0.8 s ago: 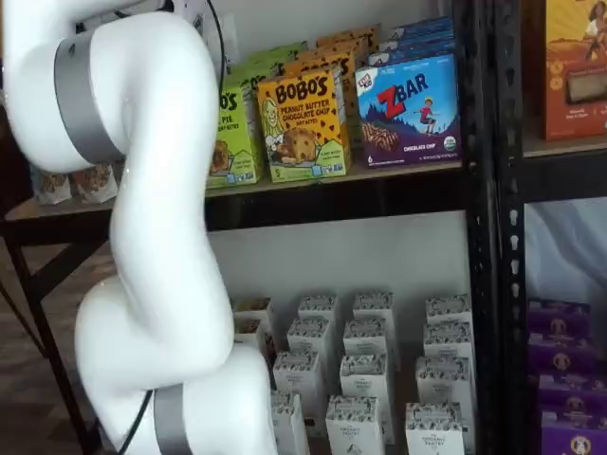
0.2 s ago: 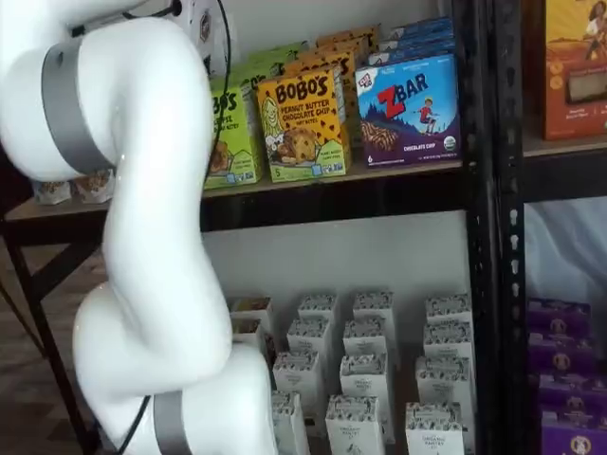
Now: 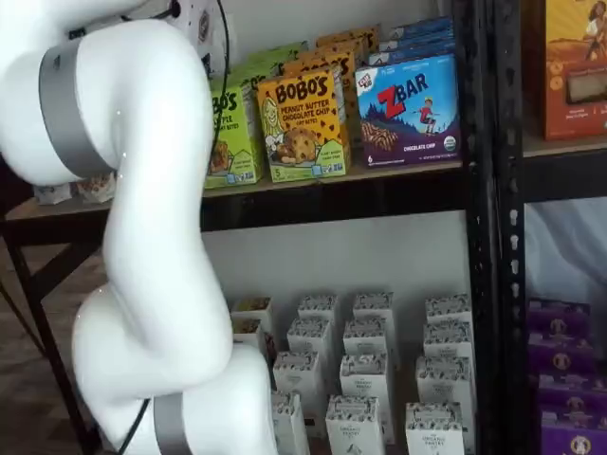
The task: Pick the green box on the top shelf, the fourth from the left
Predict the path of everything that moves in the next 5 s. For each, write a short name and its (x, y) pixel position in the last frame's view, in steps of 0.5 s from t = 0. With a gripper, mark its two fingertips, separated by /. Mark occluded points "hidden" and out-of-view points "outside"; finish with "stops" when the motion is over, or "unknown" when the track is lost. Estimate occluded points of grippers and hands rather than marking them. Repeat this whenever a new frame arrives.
robot gripper: (190, 126)/(204, 120) (188, 122)/(202, 116) (189, 117)/(203, 112) (192, 114)/(205, 109) (195, 116)/(208, 111) (198, 118)/(210, 113) (200, 120)/(212, 115) stops

